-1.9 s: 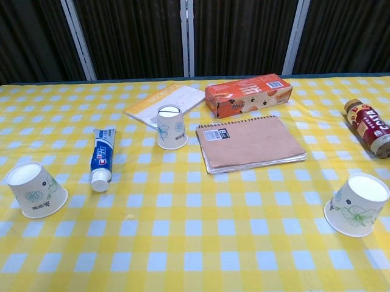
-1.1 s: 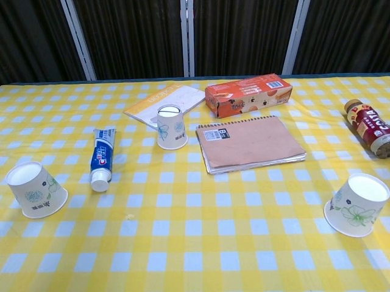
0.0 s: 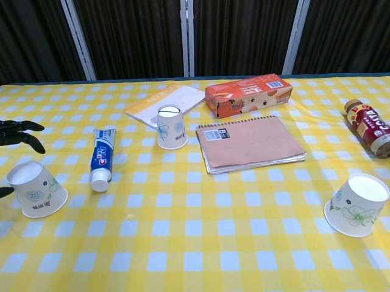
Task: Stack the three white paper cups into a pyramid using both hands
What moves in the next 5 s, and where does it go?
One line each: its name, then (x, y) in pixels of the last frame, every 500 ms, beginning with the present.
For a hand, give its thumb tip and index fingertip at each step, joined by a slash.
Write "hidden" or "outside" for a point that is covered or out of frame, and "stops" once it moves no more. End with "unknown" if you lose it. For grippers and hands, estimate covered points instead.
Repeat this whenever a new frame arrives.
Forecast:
white paper cup with flower print: (37, 189) (42, 184) (51, 144) (91, 106) (128, 109) (145, 121) (151, 127) stops
white paper cup with black-marked base: (172, 127) (172, 127) (172, 127) (172, 127) (172, 127) (178, 127) (183, 127) stops
left robot hand: (13, 189)/(44, 152) (26, 189)/(52, 161) (34, 149)/(59, 120) (79, 109)/(99, 85) (120, 110)/(136, 91) (140, 121)/(156, 101) (145, 127)/(162, 100) (111, 127)/(129, 75) (6, 137)/(26, 61) outside outside
right robot hand: outside outside outside outside outside outside outside outside outside (389, 179)/(345, 123) (371, 207)/(330, 156)

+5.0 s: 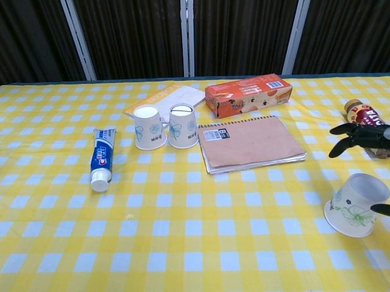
white paper cup with green flower print: (356, 205) (355, 203) (347, 197) (308, 125) (228, 90) (174, 73) (163, 84) (161, 91) (166, 94) (169, 96) (169, 96)
right robot hand: (371, 207)/(330, 156) (374, 206)/(342, 169) (364, 199)/(339, 170) (324, 123)/(304, 97) (238, 85)/(225, 59) (179, 66)/(171, 42) (166, 79)/(160, 54) (164, 86)/(157, 62) (162, 91)/(151, 57) (185, 88)/(170, 42) (263, 99)/(248, 43)

